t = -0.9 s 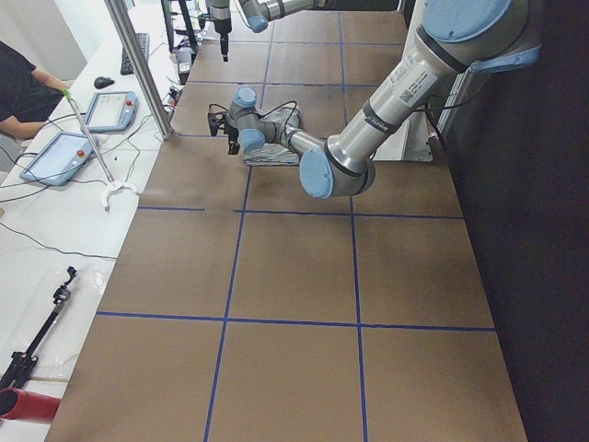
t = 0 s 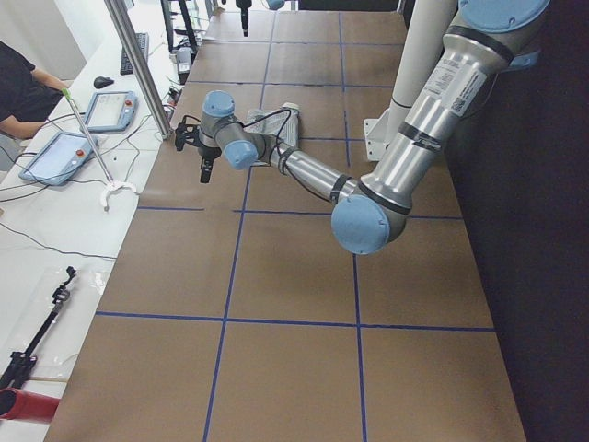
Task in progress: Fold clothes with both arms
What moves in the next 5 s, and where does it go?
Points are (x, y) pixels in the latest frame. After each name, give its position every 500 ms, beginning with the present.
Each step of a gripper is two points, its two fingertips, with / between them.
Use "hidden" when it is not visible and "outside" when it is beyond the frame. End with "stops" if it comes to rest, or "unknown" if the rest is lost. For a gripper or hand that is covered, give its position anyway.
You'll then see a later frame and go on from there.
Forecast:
robot's left gripper: (202, 188)/(207, 166) (183, 233)/(200, 212) (198, 280)/(215, 253) (221, 316)/(234, 286) (233, 320)/(244, 290) (238, 319)/(251, 289) (245, 336)/(258, 304) (248, 337)/(255, 305) (249, 325)/(252, 293) (251, 314)/(255, 282) (251, 316)/(255, 283)
robot's right gripper: (252, 35)/(252, 26) (277, 13)/(275, 6) (289, 5)/outside (292, 5)/outside (296, 7)/(295, 1) stops

